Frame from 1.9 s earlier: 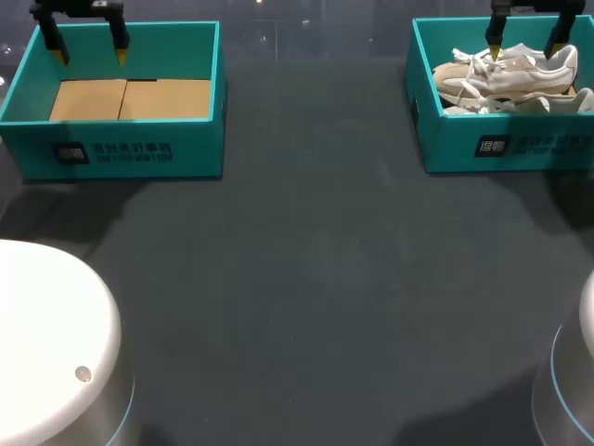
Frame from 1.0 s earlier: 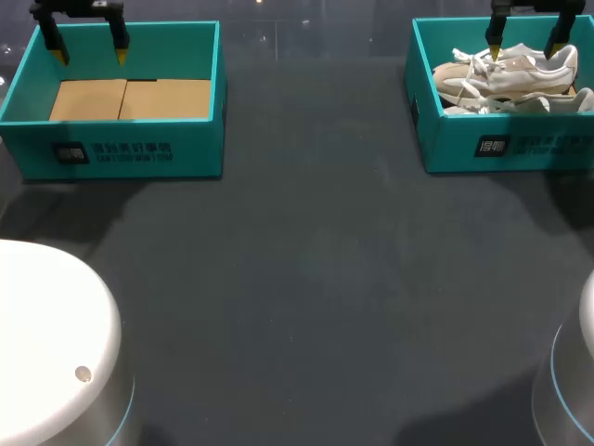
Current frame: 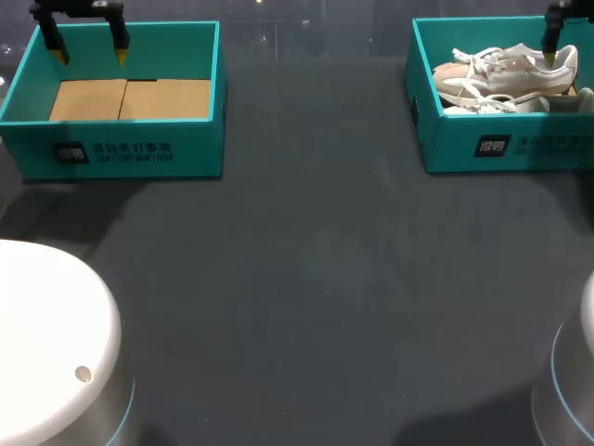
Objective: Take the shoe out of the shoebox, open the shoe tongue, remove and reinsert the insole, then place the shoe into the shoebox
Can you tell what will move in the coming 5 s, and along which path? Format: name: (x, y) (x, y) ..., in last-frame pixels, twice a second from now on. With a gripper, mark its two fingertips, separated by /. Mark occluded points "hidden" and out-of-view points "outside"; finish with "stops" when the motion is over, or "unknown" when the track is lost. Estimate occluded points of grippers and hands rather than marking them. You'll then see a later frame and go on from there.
white sneaker: (522, 114) (522, 114) (522, 114) (522, 114) (522, 114) (521, 113) (520, 104) (520, 92) (522, 80) (526, 69) (526, 52)
robot's right gripper: (548, 68)/outside (566, 87)/outside (569, 102)/outside (567, 118)/outside (570, 125)/outside (578, 125)/(590, 125) (586, 110)/outside (591, 94)/outside outside outside outside

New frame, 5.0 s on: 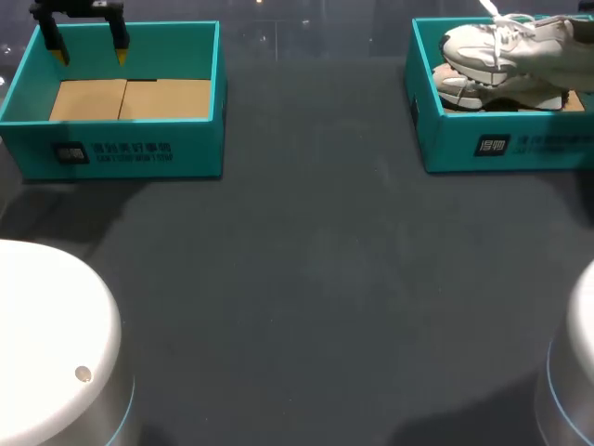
white sneaker: (526, 52) (520, 37) (461, 68) (402, 98) (368, 121) (349, 149) (331, 183) (311, 219) (303, 243) (299, 263) (298, 278)
robot's right gripper: outside outside (564, 55)/(573, 54) (496, 95)/(505, 94) (458, 125)/(466, 125) (453, 137)/(461, 137) (413, 198)/(421, 198) (405, 207)/(413, 206) (382, 244)/(389, 243) (382, 264)/(390, 263) (386, 276)/(393, 275)

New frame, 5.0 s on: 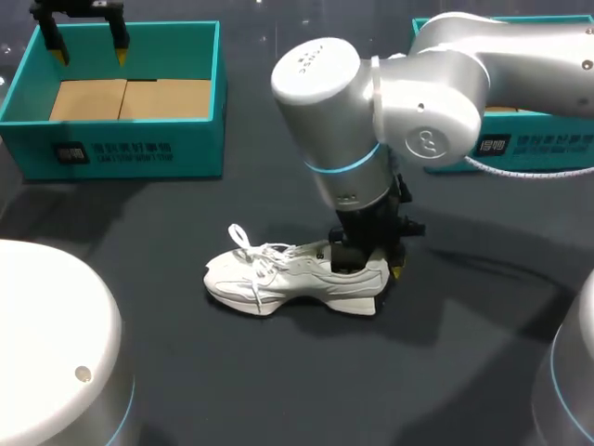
robot's right gripper: (386, 276)/(393, 275) (387, 279)/(394, 279) (376, 277)/(399, 277) (355, 254)/(410, 246) (382, 242)/(434, 222) (439, 263)/(472, 230) (477, 278)/(473, 241) (488, 292)/(477, 248) (490, 296)/(486, 253) (460, 298)/(465, 256) (431, 301)/(440, 259)

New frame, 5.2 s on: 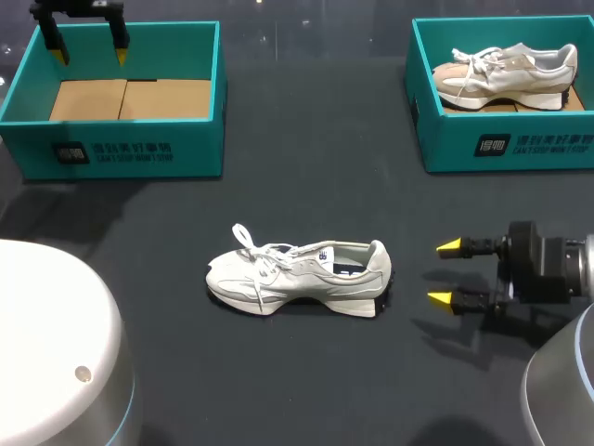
robot's right gripper: (429, 300)/(437, 259) (415, 305)/(425, 263) (396, 308)/(406, 267) (389, 306)/(401, 267) (374, 302)/(384, 264) (364, 304)/(372, 266) (353, 307)/(360, 268) (349, 306)/(355, 269) (349, 298)/(352, 262) (353, 299)/(355, 263) (358, 296)/(360, 261)

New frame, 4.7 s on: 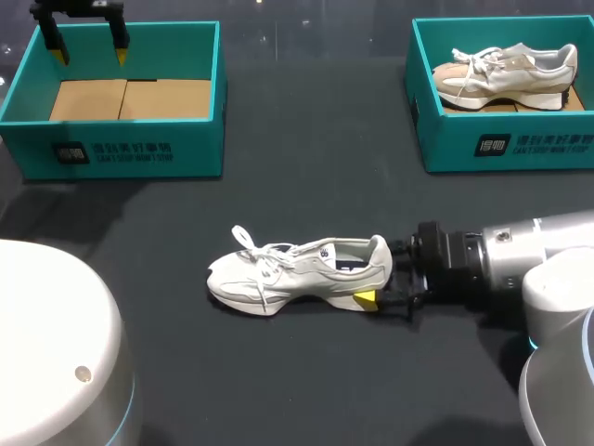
robot's left gripper: (71, 63)/(120, 62) (71, 63)/(120, 62) (97, 71)/(147, 69) (150, 100)/(205, 96) (162, 107)/(217, 105) (193, 152)/(250, 158) (203, 166)/(261, 171) (250, 200)/(306, 207) (276, 207)/(331, 216) (302, 232)/(354, 241) (297, 248)/(346, 258)

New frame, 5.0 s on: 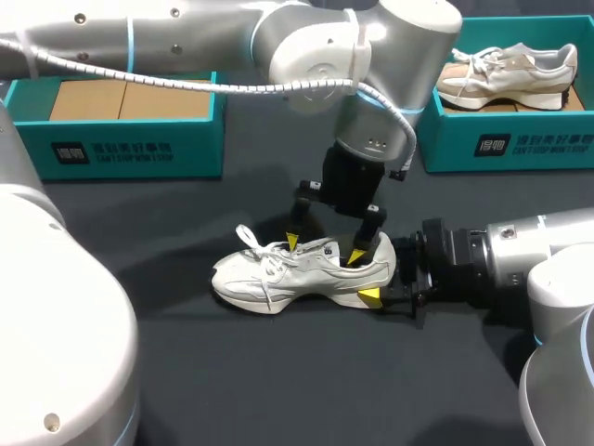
robot's left gripper: (297, 248)/(346, 258) (283, 252)/(331, 265) (285, 246)/(313, 253) (294, 245)/(297, 246) (275, 241)/(277, 241) (241, 249)/(243, 249) (226, 260)/(236, 260) (203, 266)/(236, 268) (199, 255)/(237, 259) (223, 200)/(262, 209) (278, 196)/(284, 200)

